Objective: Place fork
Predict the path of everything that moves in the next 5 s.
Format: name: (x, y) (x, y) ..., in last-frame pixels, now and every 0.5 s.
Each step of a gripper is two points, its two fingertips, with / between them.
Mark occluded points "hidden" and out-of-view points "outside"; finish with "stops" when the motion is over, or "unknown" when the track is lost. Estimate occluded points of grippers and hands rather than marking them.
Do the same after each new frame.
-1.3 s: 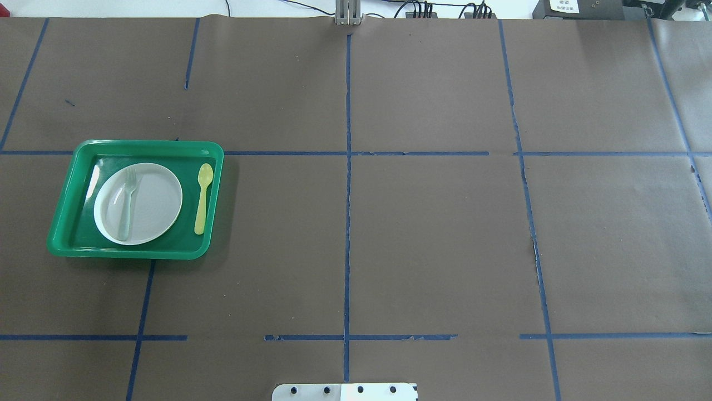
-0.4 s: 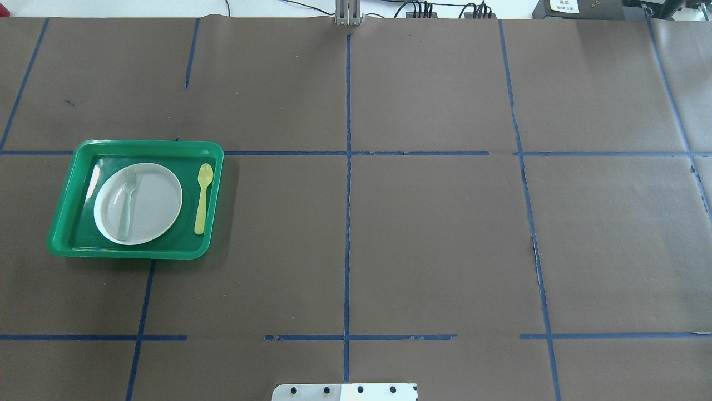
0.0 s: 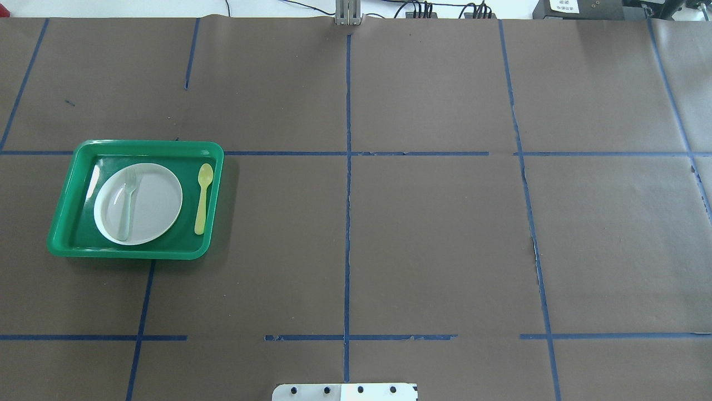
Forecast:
pale green plastic fork: (128, 205) (128, 205) (128, 205) (128, 205) (128, 205) (128, 205) (127, 204) (118, 199) (94, 191) (76, 189) (72, 191)
robot's left gripper: outside (27, 167)/(73, 166) (89, 188)/(129, 189) (103, 199)/(140, 199) (106, 205)/(143, 206) (113, 208)/(141, 208) (125, 209)/(132, 209) (123, 206)/(130, 206) (91, 192)/(99, 193) (69, 192)/(77, 193) (68, 196)/(76, 196)

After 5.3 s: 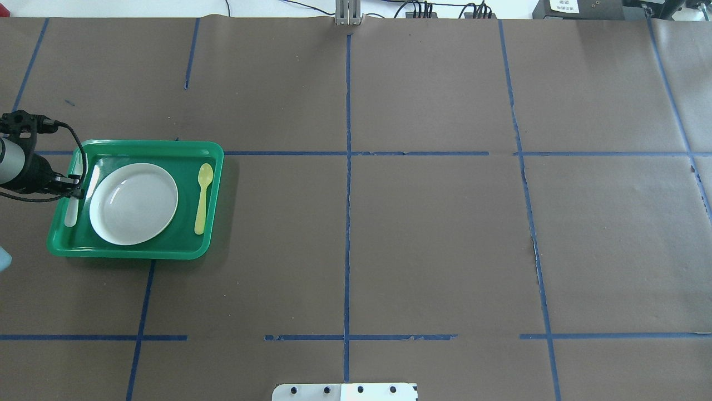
pale green plastic fork: (76, 189) (78, 191) (80, 192) (83, 195) (88, 200) stops
robot's left gripper: (72, 194)/(80, 194) (77, 192)/(85, 192) (78, 196)/(85, 197) (80, 201)/(88, 201) (82, 204)/(89, 204) (72, 203)/(98, 203) (69, 197)/(108, 199) (48, 160)/(89, 162) outside/(14, 129) outside outside

